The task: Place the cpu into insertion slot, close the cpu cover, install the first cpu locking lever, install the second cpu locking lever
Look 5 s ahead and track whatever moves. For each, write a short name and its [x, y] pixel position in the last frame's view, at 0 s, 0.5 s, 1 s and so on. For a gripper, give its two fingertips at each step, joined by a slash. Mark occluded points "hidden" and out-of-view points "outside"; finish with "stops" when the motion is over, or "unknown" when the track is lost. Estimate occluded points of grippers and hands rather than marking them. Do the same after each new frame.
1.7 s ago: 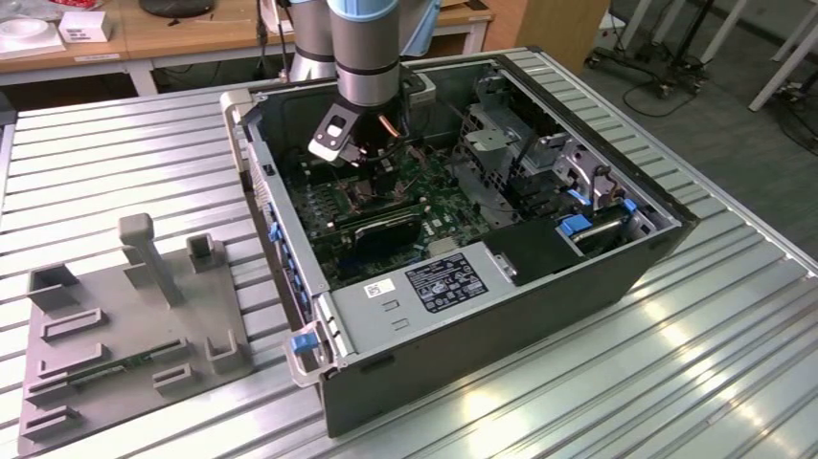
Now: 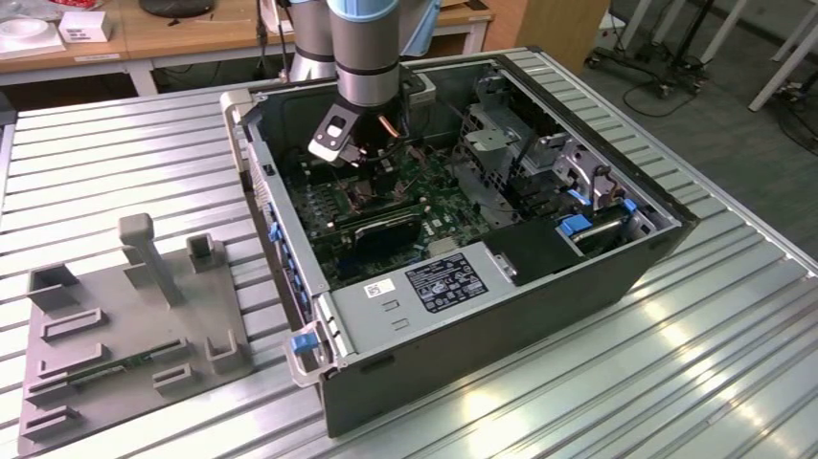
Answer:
gripper: [381, 203]/[370, 185] [382, 204]/[369, 183] [382, 204]/[369, 183] [382, 201]/[369, 179] [383, 195]/[370, 173] [383, 192]/[370, 170] [383, 191]/[370, 169] stops

